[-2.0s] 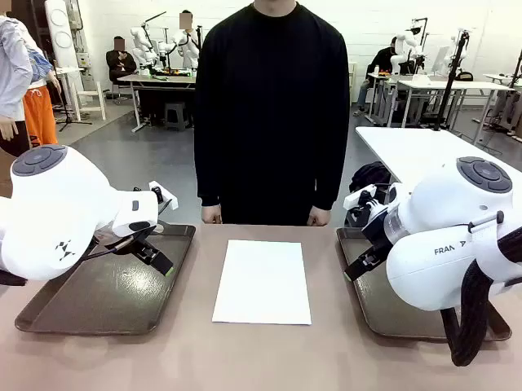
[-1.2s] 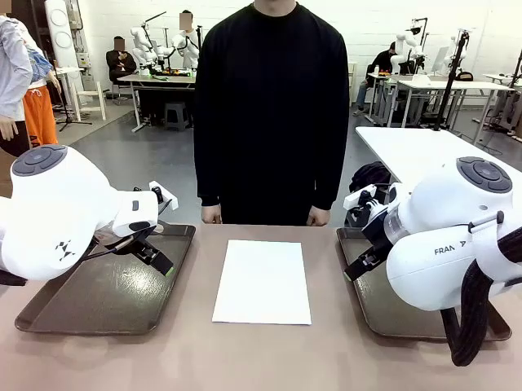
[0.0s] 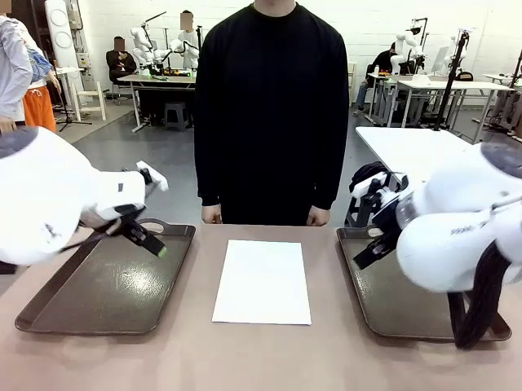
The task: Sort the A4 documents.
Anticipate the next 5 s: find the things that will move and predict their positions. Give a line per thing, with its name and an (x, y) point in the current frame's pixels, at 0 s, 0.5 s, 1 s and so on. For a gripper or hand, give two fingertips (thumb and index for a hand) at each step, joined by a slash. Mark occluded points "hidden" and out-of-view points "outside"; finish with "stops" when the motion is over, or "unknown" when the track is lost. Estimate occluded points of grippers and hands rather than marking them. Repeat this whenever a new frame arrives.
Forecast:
white A4 sheet: (263, 282) (263, 282) (263, 282) (263, 282) (263, 282) (263, 282) (261, 281) (257, 281) (252, 259) (242, 205) (236, 182)
hand on the left: (219, 223)/(211, 225) (219, 223)/(212, 225) (220, 223)/(212, 225) (224, 226)/(214, 228) (234, 232)/(218, 235) (244, 238)/(222, 242) (242, 239)/(221, 242) (231, 236)/(218, 237) (222, 221)/(214, 222) (216, 188)/(210, 192) (218, 175)/(208, 180)
hand on the right: (308, 225)/(315, 226) (309, 225)/(315, 226) (310, 225)/(316, 226) (308, 225)/(315, 226) (303, 225)/(310, 226) (299, 225)/(305, 226) (294, 223)/(299, 225) (289, 219)/(292, 223) (283, 210)/(287, 215) (274, 192)/(284, 196) (274, 180)/(267, 187)
robot's left gripper: (163, 254)/(137, 236) (131, 222)/(112, 206) (101, 212)/(86, 195) stops
robot's right gripper: (381, 247)/(354, 265) (422, 222)/(403, 237) (453, 205)/(439, 219) stops

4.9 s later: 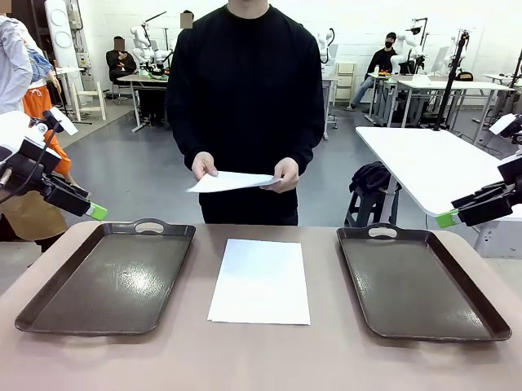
white A4 sheet: (234, 182) (244, 183) (250, 182) (241, 186) (234, 189) (244, 187) (251, 186) (252, 183) stops
hand on the left: (216, 175)/(206, 181) (223, 173)/(213, 177) (227, 174)/(217, 177) (214, 181)/(204, 182) (208, 182)/(197, 184) (216, 180)/(205, 182) (225, 178)/(212, 180) stops
hand on the right: (273, 181)/(262, 187) (279, 177)/(285, 185) (283, 178)/(291, 184) (320, 193)/(322, 197) (382, 222)/(410, 233) (384, 223)/(411, 235) stops
robot's right gripper: (455, 208)/(440, 221) (455, 208)/(440, 221) (455, 208)/(440, 221) (455, 208)/(440, 221) (455, 208)/(440, 221) (455, 208)/(440, 221) (455, 208)/(440, 221) (433, 231)/(414, 234) (368, 239)/(351, 220) (321, 226)/(308, 196) (304, 211)/(296, 176)

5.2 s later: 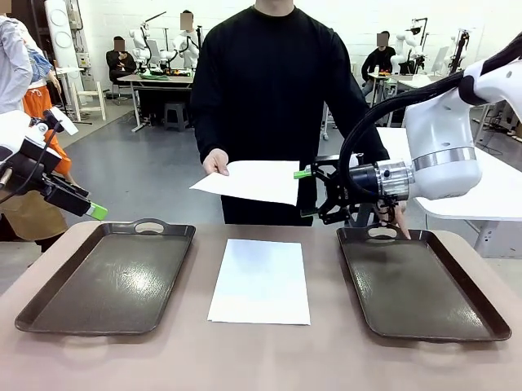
white A4 sheet: (253, 181) (254, 180) (256, 183) (257, 184) (255, 186) (253, 190) (255, 200) (262, 208) (266, 208) (266, 208) (312, 204)
hand on the left: (227, 174)/(214, 177) (228, 175)/(216, 177) (230, 176)/(217, 178) (230, 177)/(218, 180) (230, 178)/(218, 180) (228, 179)/(217, 183) (226, 187)/(219, 194) (222, 213)/(217, 216) (219, 221)/(212, 223) stops
robot's right gripper: (299, 212)/(293, 177) (290, 205)/(286, 169) (286, 198)/(284, 164) (280, 192)/(279, 175) (278, 187)/(278, 186) (279, 190)/(279, 190) (279, 190)/(279, 189) (279, 190)/(279, 189) (279, 190)/(279, 189) (279, 190)/(279, 189) (319, 177)/(319, 177)

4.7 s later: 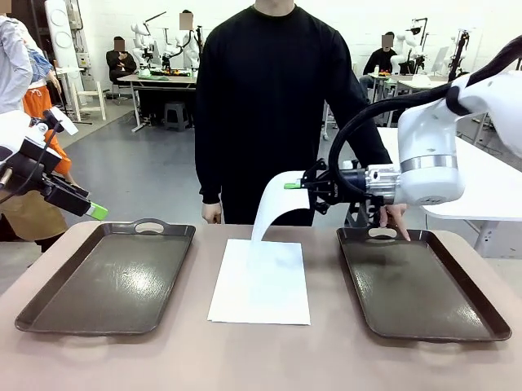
white A4 sheet: (271, 207) (340, 202) (358, 221) (370, 237) (385, 247) (395, 256) (398, 270) (409, 275) (409, 277) (407, 277) (406, 280)
robot's right gripper: (284, 187)/(284, 187) (343, 179)/(343, 178) (362, 198)/(362, 198) (379, 213)/(379, 212) (387, 225)/(387, 225) (410, 232)/(410, 232) (405, 255)/(405, 254) (425, 258)/(424, 258) (421, 267)/(420, 266) (430, 266)/(416, 261) (449, 262)/(421, 255)

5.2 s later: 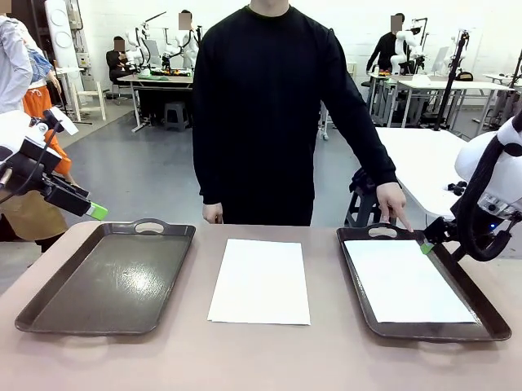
hand on the right: (386, 222)/(412, 231) (383, 215)/(399, 224) (326, 215)/(331, 221) (314, 215)/(316, 220) (312, 215)/(315, 220) (311, 215)/(313, 220) (311, 216)/(314, 222) (311, 218)/(314, 223) (312, 219)/(314, 224) (311, 210)/(314, 217) (300, 211)/(306, 221)
robot's right gripper: (452, 259)/(423, 252) (453, 258)/(423, 251) (453, 258)/(423, 251) (453, 258)/(423, 251) (457, 247)/(428, 243) (473, 205)/(457, 205) (459, 203)/(466, 204) (448, 191)/(453, 199) (449, 196)/(451, 206) stops

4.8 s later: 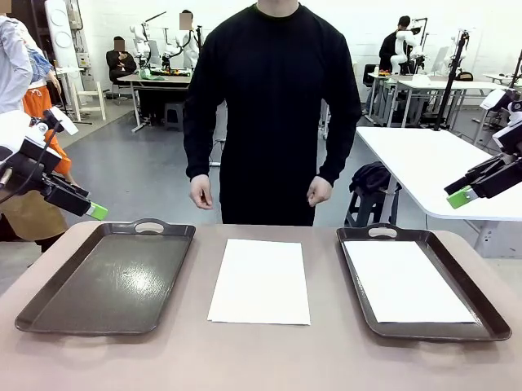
white A4 sheet: (261, 282) (261, 282) (256, 265) (247, 238) (242, 211) (250, 204) (256, 199) (255, 197) (251, 196) (248, 195) (257, 184)
hand on the left: (210, 204)/(207, 209) (245, 246)/(219, 251) (231, 230)/(216, 233) (221, 210)/(211, 212) (220, 191)/(209, 195) (225, 183)/(216, 190) (231, 182)/(222, 186) (229, 182)/(219, 186) (223, 182)/(212, 185) (221, 180)/(209, 182) (232, 172)/(219, 174)
hand on the right: (308, 197)/(312, 205) (288, 231)/(298, 244) (289, 218)/(288, 230) (283, 204)/(281, 212) (274, 192)/(283, 196) (281, 187)/(292, 190) (286, 182)/(297, 187) (314, 190)/(329, 198) (359, 206)/(381, 218) (371, 211)/(396, 220) (374, 213)/(397, 222)

